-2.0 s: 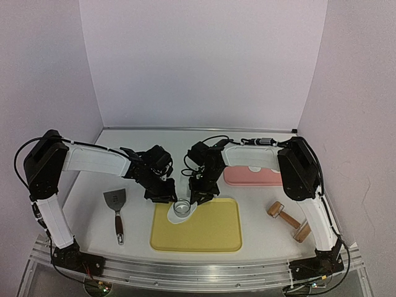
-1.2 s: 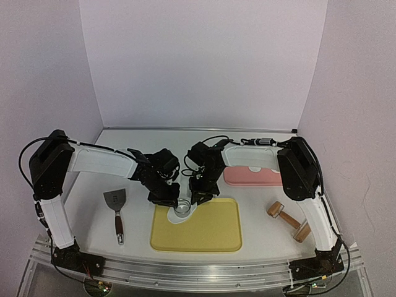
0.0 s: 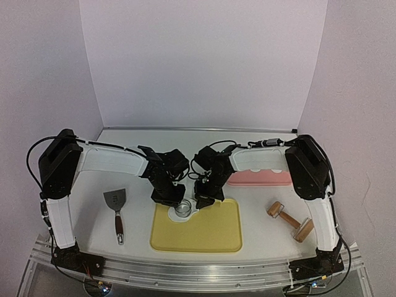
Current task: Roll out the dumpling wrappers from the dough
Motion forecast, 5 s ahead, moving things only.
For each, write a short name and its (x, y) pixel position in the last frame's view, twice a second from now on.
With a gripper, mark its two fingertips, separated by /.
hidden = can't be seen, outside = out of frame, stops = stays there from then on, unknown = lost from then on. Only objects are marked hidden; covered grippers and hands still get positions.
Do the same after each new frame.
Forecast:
white dough sheet: (182, 211) (181, 210) (180, 209) (179, 208) (178, 208) (175, 209) (171, 212) (166, 214) (165, 218) (170, 226) (176, 233)
left gripper: (174, 207)/(179, 205) (175, 207)/(180, 206) (176, 208)/(180, 206) (177, 208)/(181, 207) (174, 201)/(179, 199) (169, 203)/(174, 199) (156, 198)/(162, 193) (142, 192)/(150, 187) (133, 190)/(143, 184) (133, 192)/(146, 186) (133, 195)/(149, 188)
right gripper: (196, 208)/(199, 209) (195, 205)/(198, 206) (194, 202)/(197, 204) (193, 200)/(195, 201) (188, 199)/(190, 201) (178, 200)/(180, 201) (168, 204)/(171, 206) (159, 209)/(161, 211) (155, 215)/(159, 216) (161, 223)/(169, 225) (167, 231)/(180, 233)

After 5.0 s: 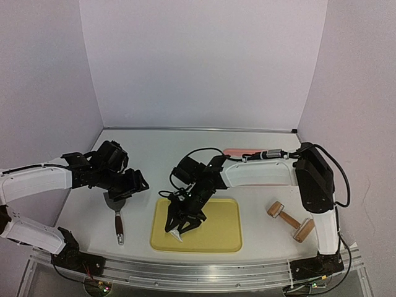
metal ring cutter: hidden hidden hidden (183, 208) (183, 208) (180, 206) (179, 210) (175, 209) (171, 201) (174, 203) (173, 209)
white dough sheet: (176, 233) (190, 233) (204, 233) (212, 233) stops
round dough wrapper: hidden hidden hidden (183, 210) (183, 210) (180, 209) (178, 213) (174, 212) (171, 204) (174, 206) (173, 212)
left gripper: (132, 195)/(149, 188) (140, 197)/(157, 191) (147, 200)/(165, 193) (149, 202)/(167, 195) (144, 203)/(162, 196) (144, 204)/(162, 196) (141, 204)/(159, 196) (138, 204)/(156, 196) (137, 198)/(155, 190) (136, 200)/(153, 192) (137, 204)/(153, 196)
right gripper: (166, 231)/(179, 234) (187, 223)/(204, 222) (208, 214)/(229, 209) (210, 208)/(228, 202) (186, 204)/(191, 202) (186, 205)/(188, 205) (185, 209)/(187, 209) (180, 207)/(183, 207) (177, 199)/(179, 199) (180, 201)/(182, 201) (179, 208)/(181, 208)

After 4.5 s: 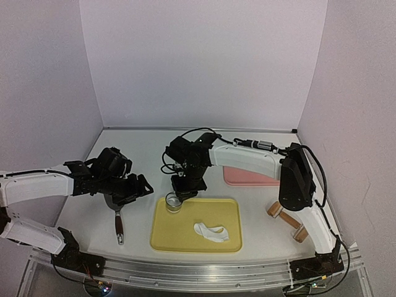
metal ring cutter: (174, 202) (173, 208) (172, 209) (171, 207) (170, 204) (177, 198) (217, 177) (231, 182) (242, 191) (252, 201) (257, 204)
left gripper: (136, 200)/(153, 191) (137, 204)/(153, 196) (140, 212)/(156, 205) (143, 217)/(160, 210) (145, 217)/(161, 211) (145, 216)/(161, 209) (134, 207)/(152, 199) (124, 203)/(142, 193) (114, 199)/(132, 188) (104, 195)/(122, 182) (97, 201)/(111, 187)
right gripper: (180, 200)/(183, 200) (179, 207)/(182, 207) (178, 208)/(181, 208) (177, 206)/(179, 206) (176, 204)/(178, 204) (183, 198)/(185, 199) (223, 178)/(226, 178) (237, 181)/(241, 182) (247, 189)/(253, 190) (257, 196)/(265, 197) (258, 192)/(270, 194)

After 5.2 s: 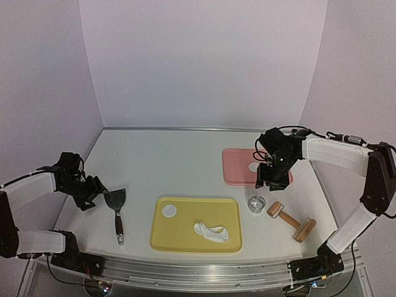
metal spatula with wooden handle: (116, 210) (116, 210) (117, 210) (117, 209) (130, 201) (139, 195) (138, 194) (137, 194) (137, 192) (150, 191) (178, 200)
left gripper: (95, 205)/(108, 191) (104, 220)/(114, 208) (111, 224)/(120, 217) (117, 223)/(124, 219) (125, 199)/(132, 196) (129, 188)/(139, 187) (123, 199)/(140, 199) (120, 204)/(134, 204) (126, 206)/(133, 206) (139, 205)/(146, 206) (162, 216)/(169, 217)
right gripper: (256, 188)/(270, 191) (249, 185)/(263, 189) (247, 187)/(260, 190) (247, 189)/(260, 192) (235, 177)/(251, 183) (229, 171)/(247, 179) (231, 178)/(250, 185) (233, 180)/(251, 188) (232, 180)/(250, 189) (224, 178)/(241, 187) (208, 174)/(221, 185)

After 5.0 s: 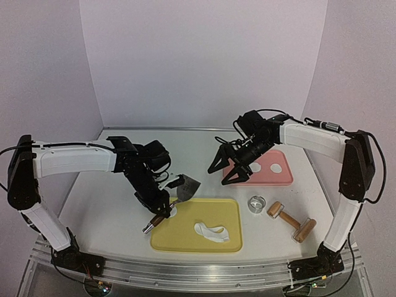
metal spatula with wooden handle: (177, 199) (187, 208) (198, 200) (205, 171) (201, 141) (194, 142) (192, 144) (192, 148) (194, 154) (194, 156) (193, 161)
left gripper: (161, 215)/(168, 217) (171, 223)/(178, 224) (171, 199)/(181, 199) (166, 170)/(178, 162) (163, 157)/(171, 138) (166, 155)/(170, 138) (162, 155)/(165, 140) (159, 157)/(163, 143) (158, 159)/(166, 147) (160, 163)/(169, 151) (160, 166)/(169, 149)
right gripper: (209, 173)/(222, 184) (203, 192)/(210, 197) (212, 191)/(215, 193) (221, 166)/(223, 168) (217, 138)/(219, 142) (211, 139)/(212, 142) (210, 140)/(211, 143) (210, 144)/(211, 147) (210, 149)/(212, 152) (210, 152)/(211, 155) (209, 157)/(211, 160)

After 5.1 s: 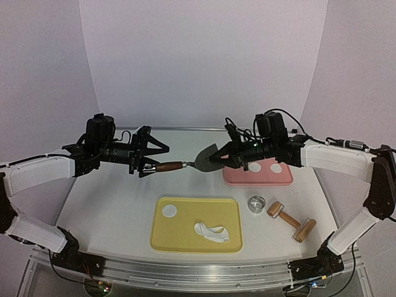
metal spatula with wooden handle: (192, 161) (191, 159) (192, 158) (188, 162) (167, 172) (144, 193) (140, 203) (143, 204) (143, 204) (145, 204) (148, 205)
left gripper: (160, 167)/(170, 149) (163, 168)/(167, 150) (164, 168)/(166, 158) (161, 169)/(163, 160) (141, 175)/(145, 167) (121, 188)/(127, 182) (120, 195)/(127, 190) (125, 195)/(133, 190) (126, 195)/(134, 190) (128, 196)/(135, 191) (129, 197)/(137, 192)
right gripper: (209, 158)/(210, 161) (208, 155)/(209, 158) (208, 154)/(210, 158) (209, 157)/(219, 165) (213, 168)/(226, 177) (210, 191)/(225, 197) (200, 202)/(217, 207) (201, 204)/(218, 209) (202, 204)/(218, 209) (216, 206)/(229, 209) (231, 208)/(242, 209)

